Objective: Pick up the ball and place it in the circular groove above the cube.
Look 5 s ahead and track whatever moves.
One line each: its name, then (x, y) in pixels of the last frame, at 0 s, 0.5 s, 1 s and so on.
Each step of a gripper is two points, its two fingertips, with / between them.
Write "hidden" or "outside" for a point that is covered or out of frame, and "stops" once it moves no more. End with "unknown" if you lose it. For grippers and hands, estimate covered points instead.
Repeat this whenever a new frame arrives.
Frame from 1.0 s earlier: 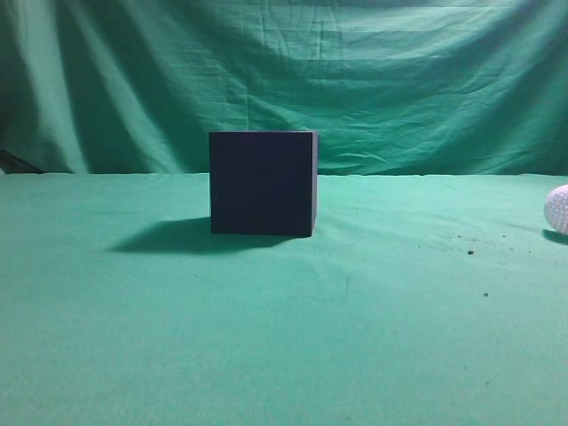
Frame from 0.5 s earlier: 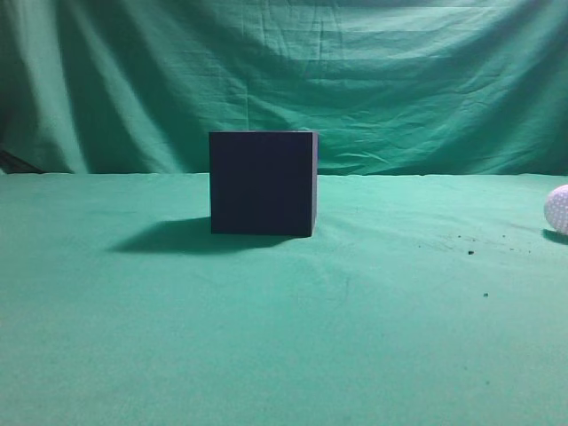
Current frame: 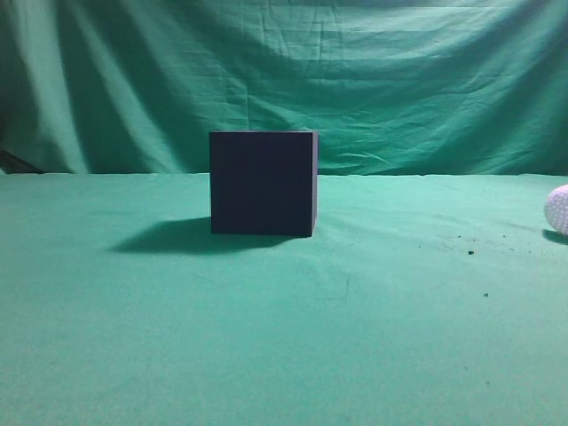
white dimpled ball: (566, 209) (566, 209) (566, 209) (566, 209) (566, 209) (566, 207) (566, 205) (417, 71) (279, 75) (273, 113) (268, 130)
robot's right gripper: outside outside outside outside outside (531, 218)/outside (537, 222)/(566, 217) (384, 68)/(412, 71) (252, 94)/(281, 97) (237, 118)/(280, 118) (259, 65)/(277, 67)

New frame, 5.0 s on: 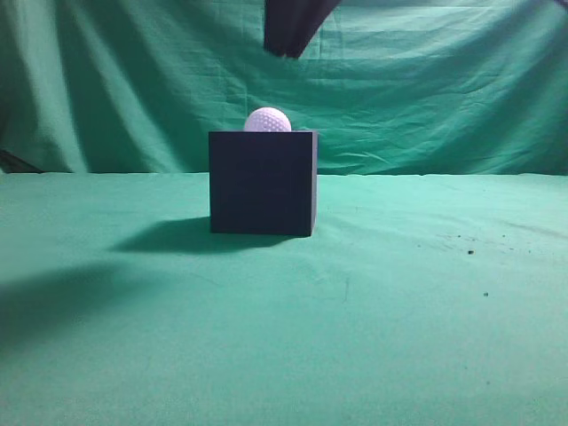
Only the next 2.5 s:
robot's right gripper: (267, 58)/(278, 59) outside outside stops

